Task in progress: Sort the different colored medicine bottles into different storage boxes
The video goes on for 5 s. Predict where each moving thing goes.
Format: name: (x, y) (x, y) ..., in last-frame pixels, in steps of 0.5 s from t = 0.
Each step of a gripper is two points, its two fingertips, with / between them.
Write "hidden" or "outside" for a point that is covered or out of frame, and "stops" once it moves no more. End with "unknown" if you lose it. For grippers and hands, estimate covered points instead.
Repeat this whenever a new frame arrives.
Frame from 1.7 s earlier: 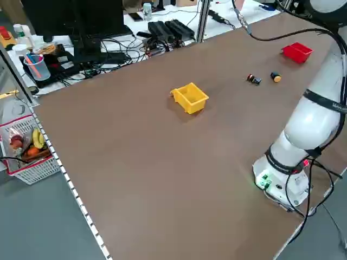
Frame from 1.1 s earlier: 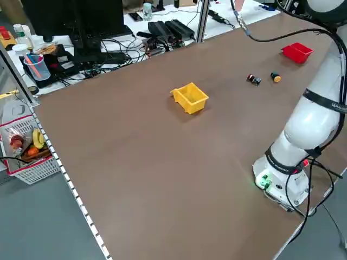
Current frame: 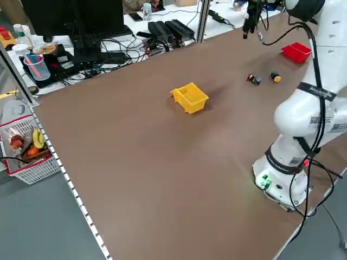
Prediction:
small dark bottle with yellow cap: (276, 77) (276, 77) (276, 77) (276, 77) (276, 77) (276, 77) (276, 77) (276, 76) (276, 75) (260, 64) (240, 52)
left gripper: (245, 38)/(252, 32) (254, 56)/(261, 48) (264, 73)/(269, 64) (266, 72)/(273, 65) (268, 71)/(276, 67) (270, 74)/(277, 70) (272, 76)/(277, 73) (273, 77)/(277, 74) (273, 76)/(277, 73) (256, 66)/(260, 63) (236, 54)/(240, 51)

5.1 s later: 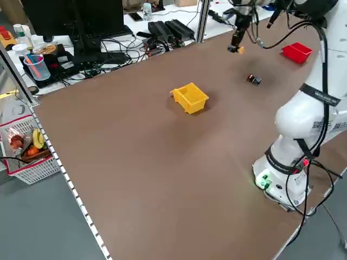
small dark bottle with yellow cap: (236, 49) (205, 65) (196, 82) (190, 94) (188, 96) (187, 98) stops
small dark bottle with red cap: (254, 80) (254, 80) (254, 80) (254, 80) (253, 79) (253, 79) (258, 64) (266, 38) (278, 37) (290, 37) (298, 37)
left gripper: (232, 52)/(236, 48) (201, 68)/(204, 64) (192, 84)/(197, 80) (186, 89)/(192, 86) (183, 78)/(191, 74) (180, 67)/(190, 62) (180, 47)/(192, 42) (183, 21)/(196, 16) (186, 17)/(199, 12) (188, 14)/(202, 9) (190, 11)/(203, 6)
right gripper: (268, 28)/(271, 24) (259, 43)/(262, 38) (256, 59)/(259, 54) (254, 71)/(257, 66) (254, 76)/(257, 72) (254, 82)/(257, 77) (259, 68)/(261, 64) (267, 42)/(269, 38) (279, 42)/(282, 37) (292, 41)/(294, 37) (299, 36)/(301, 33)

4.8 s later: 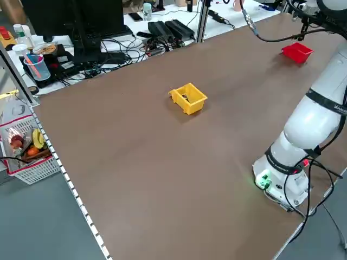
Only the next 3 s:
right gripper: (300, 41)/(302, 37) (297, 30)/(300, 26) (294, 20)/(297, 15) outside outside outside outside

